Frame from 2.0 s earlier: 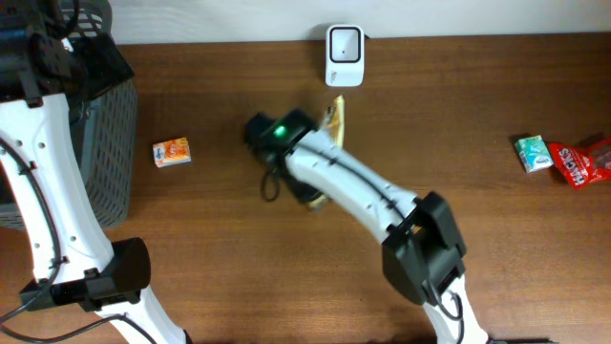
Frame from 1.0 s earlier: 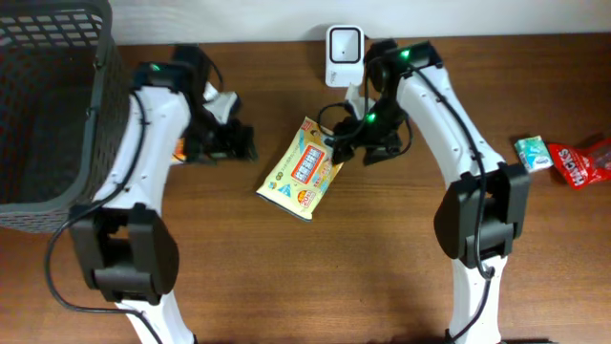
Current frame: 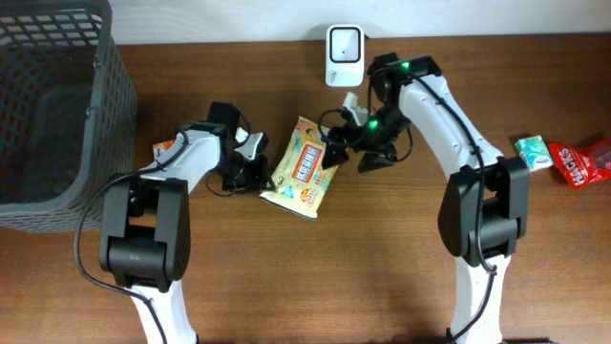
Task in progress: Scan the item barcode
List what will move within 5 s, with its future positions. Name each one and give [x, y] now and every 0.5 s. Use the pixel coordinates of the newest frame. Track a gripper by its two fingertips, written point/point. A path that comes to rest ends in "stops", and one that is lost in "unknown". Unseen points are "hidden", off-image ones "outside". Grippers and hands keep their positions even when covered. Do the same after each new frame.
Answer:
yellow snack bag: [304, 168] [300, 166] [272, 145] [253, 132] [254, 143] [274, 157] [281, 162] [280, 162] [280, 154] [324, 167] [398, 196]
robot's left gripper: [269, 190]/[273, 189] [275, 198]/[275, 198] [234, 136]/[234, 136] [231, 121]/[231, 121] [244, 132]/[244, 132] [266, 142]/[266, 142] [272, 144]/[272, 144] [273, 143]/[273, 143] [247, 110]/[284, 117] [206, 85]/[245, 83] [207, 85]/[246, 83]
robot's right gripper: [325, 166]/[359, 170] [330, 177]/[358, 184] [340, 169]/[373, 177] [320, 109]/[344, 126] [303, 87]/[324, 113] [288, 92]/[310, 123] [281, 108]/[306, 139] [289, 125]/[295, 132] [288, 124]/[288, 124] [334, 155]/[334, 155] [390, 162]/[390, 162]

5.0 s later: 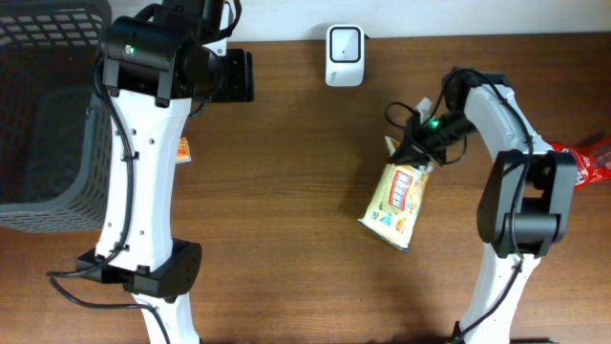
yellow snack bag: [398, 196] [283, 156] [285, 177] [285, 177] [285, 177] [272, 163] [244, 136] [222, 119] [250, 143] [264, 157] [264, 158]
robot's left gripper: [207, 85]/[246, 83] [206, 85]/[244, 83] [204, 85]/[244, 83] [219, 139]/[267, 140] [235, 191]/[271, 189] [260, 204]/[260, 204] [190, 109]/[190, 109] [203, 139]/[203, 139] [253, 172]/[263, 179] [228, 118]/[276, 128] [154, 98]/[209, 91]
robot's right gripper: [390, 162]/[390, 162] [291, 135]/[291, 135] [351, 171]/[351, 171] [366, 175]/[382, 187] [365, 174]/[381, 185] [365, 174]/[381, 185] [369, 177]/[385, 187] [371, 179]/[388, 188] [386, 179]/[402, 189] [384, 170]/[394, 178] [263, 152]/[263, 152]

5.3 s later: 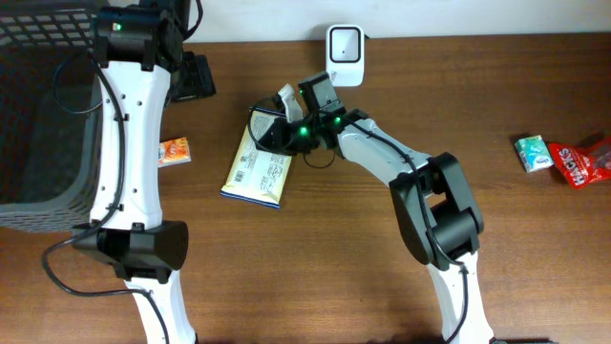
yellow snack bag: [264, 158] [264, 158] [264, 158] [264, 158] [286, 165] [336, 167] [337, 167] [341, 167] stops
robot's left gripper: [141, 102]/[196, 91] [144, 102]/[198, 91] [144, 102]/[199, 91] [144, 102]/[199, 91] [144, 102]/[199, 91] [144, 102]/[199, 91] [144, 102]/[199, 91] [144, 102]/[199, 91] [144, 102]/[199, 91] [144, 103]/[199, 91] [231, 141]/[275, 136]
robot's right gripper: [257, 147]/[257, 147] [277, 164]/[278, 164] [317, 152]/[318, 152] [246, 146]/[246, 146] [279, 162]/[280, 162] [333, 164]/[333, 164] [354, 152]/[354, 152] [370, 157]/[370, 157] [349, 175]/[349, 175] [375, 124]/[413, 128] [390, 131]/[427, 137]

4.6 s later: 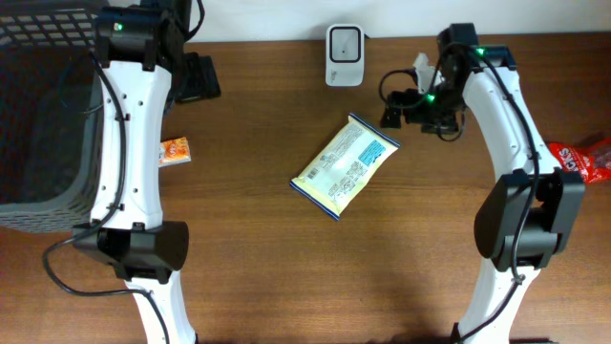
yellow snack bag: [345, 166] [345, 166] [345, 166] [345, 166] [350, 171] [349, 169] [354, 173] [382, 177] [363, 201] [357, 205] [357, 204]
robot's left gripper: [149, 104]/[203, 92] [250, 160]/[291, 157] [292, 179]/[324, 174] [296, 171]/[334, 165] [322, 176]/[334, 175] [329, 177]/[329, 177] [320, 184]/[327, 184] [252, 153]/[294, 147] [204, 168]/[246, 153] [239, 162]/[280, 157] [289, 196]/[326, 195]
robot's right gripper: [383, 125]/[421, 130] [390, 131]/[427, 137] [389, 128]/[427, 134] [381, 125]/[416, 133] [369, 144]/[394, 152] [349, 152]/[373, 157] [360, 161]/[361, 161] [395, 140]/[395, 140] [354, 178]/[366, 174] [328, 135]/[372, 132] [384, 102]/[419, 114]

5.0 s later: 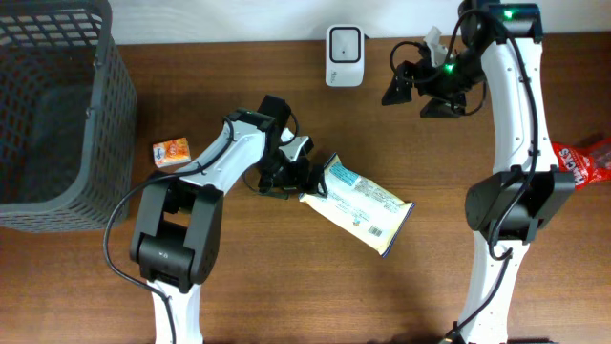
yellow snack bag: [357, 204] [361, 204] [332, 189] hidden [285, 135] [309, 163] [300, 157] [299, 156] [300, 157] [304, 161] [307, 164]
robot's left gripper: [289, 196]/[326, 195] [321, 197]/[344, 198] [296, 174]/[296, 174] [233, 70]/[233, 70] [295, 153]/[295, 153] [296, 156]/[332, 183] [234, 104]/[290, 114] [157, 114]/[213, 100] [120, 129]/[175, 108] stops
robot's right gripper: [384, 102]/[419, 114] [396, 108]/[435, 115] [400, 110]/[441, 115] [401, 109]/[442, 115] [401, 109]/[442, 115] [401, 109]/[442, 114] [400, 98]/[441, 103] [307, 124]/[332, 116] [286, 157]/[310, 142] [292, 161]/[311, 148] [296, 169]/[327, 143]

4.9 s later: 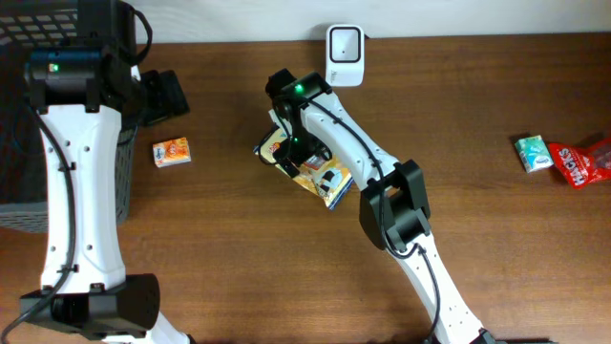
yellow snack bag: [307, 163] [305, 165] [304, 162] [317, 127] [343, 56] [359, 18] [349, 12] [354, 10] [392, 20] [504, 71] [596, 152]
robot's right gripper: [293, 174]/[324, 150] [295, 176]/[320, 146] [306, 163]/[307, 163] [322, 121]/[322, 121] [321, 59]/[321, 59] [348, 18]/[348, 18] [332, 11]/[333, 11] [336, 13]/[336, 13] [366, 22]/[366, 22] [524, 45]/[524, 45] outside

